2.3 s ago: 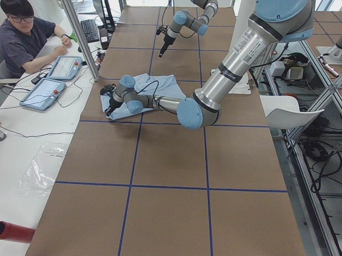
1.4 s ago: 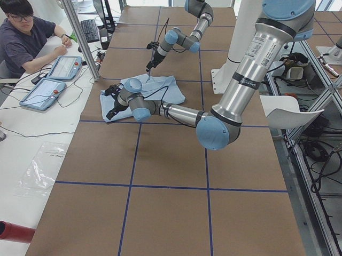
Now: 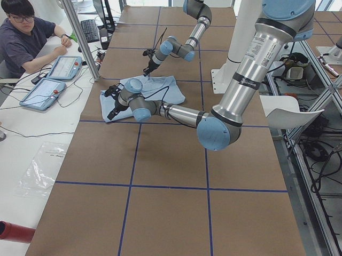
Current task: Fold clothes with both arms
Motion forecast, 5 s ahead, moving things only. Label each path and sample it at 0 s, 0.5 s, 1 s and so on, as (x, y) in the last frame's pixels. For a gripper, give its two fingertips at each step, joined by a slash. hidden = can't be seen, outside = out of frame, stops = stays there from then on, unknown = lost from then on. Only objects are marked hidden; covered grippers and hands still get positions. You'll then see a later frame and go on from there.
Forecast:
light blue shirt: (141, 97) (146, 90) (150, 83) stops
robot's right gripper: (144, 76)/(146, 75) (148, 70)/(148, 70) (157, 61)/(157, 61) (157, 59)/(159, 57) (161, 64)/(164, 57) (170, 72)/(170, 63) (177, 77)/(174, 69) (177, 77)/(176, 73) (176, 75)/(176, 75) (176, 76)/(176, 74) (177, 78)/(176, 73)

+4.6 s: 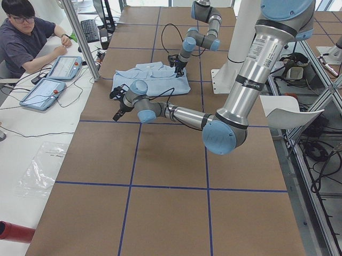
robot's right gripper: (177, 77)/(176, 74) (177, 78)/(176, 73) (177, 76)/(176, 75) (173, 71)/(173, 71) (173, 65)/(173, 65) (176, 76)/(175, 70) (178, 80)/(176, 72) (176, 77)/(174, 74) (174, 74)/(174, 74) (173, 63)/(173, 63) (178, 63)/(178, 61)

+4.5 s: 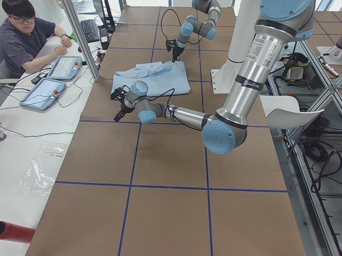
robot's left gripper: (117, 121)/(126, 112) (117, 121)/(126, 112) (119, 115)/(128, 106) (140, 98)/(145, 88) (165, 93)/(167, 82) (179, 94)/(179, 85) (182, 94)/(182, 86) (185, 94)/(185, 87) (187, 93)/(187, 89) stops
robot's right gripper: (173, 62)/(173, 62) (178, 63)/(178, 61) (174, 60)/(176, 53) (173, 57)/(174, 51) (174, 56)/(175, 51) (174, 57)/(175, 51) (174, 57)/(175, 52) (174, 57)/(175, 52) (174, 57)/(175, 52) (176, 59)/(178, 54) (182, 65)/(186, 61)

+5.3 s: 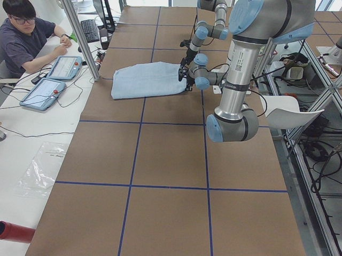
light blue shirt: (151, 81) (150, 80) (150, 80) (150, 80) (150, 80) (151, 80) (156, 80) (161, 80) (163, 80) (161, 82) (159, 82)
robot's left gripper: (186, 90)/(186, 90) (187, 88)/(187, 88) (187, 87)/(187, 87) (186, 87)/(186, 87) (187, 87)/(187, 87) (187, 87)/(187, 87) (191, 76)/(191, 76) (196, 66)/(196, 66) (179, 69)/(179, 69) (161, 76)/(161, 76) (150, 82)/(150, 82)
robot's right gripper: (182, 68)/(188, 65) (180, 70)/(186, 67) (179, 70)/(185, 68) (177, 71)/(183, 69) (178, 71)/(179, 70) (177, 70)/(177, 70) (181, 61)/(181, 61) (189, 50)/(189, 50) (178, 53)/(178, 53) (163, 61)/(163, 61) (155, 67)/(155, 67)

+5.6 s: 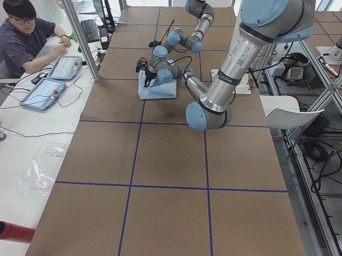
robot's left gripper: (145, 87)/(145, 87) (144, 89)/(144, 89) (144, 91)/(144, 89) (143, 92)/(146, 84) (144, 95)/(148, 86) (147, 100)/(151, 92) (149, 104)/(154, 96) (148, 101)/(154, 93) (143, 107)/(151, 99) (138, 137)/(149, 127) (140, 172)/(150, 158)
robot's right gripper: (149, 69)/(149, 69) (147, 68)/(148, 68) (146, 68)/(147, 68) (143, 67)/(149, 64) (149, 62)/(154, 58) (151, 61)/(155, 56) (151, 61)/(156, 56) (151, 60)/(155, 54) (150, 46)/(151, 40) (155, 23)/(154, 18) (170, 9)/(168, 4)

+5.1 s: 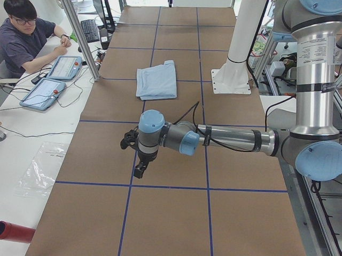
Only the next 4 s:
robot's left gripper: (140, 176)/(150, 161) (147, 184)/(155, 166) (152, 179)/(158, 161) (151, 177)/(158, 159) (151, 179)/(158, 161) (154, 180)/(160, 162) (154, 181)/(160, 163) stops

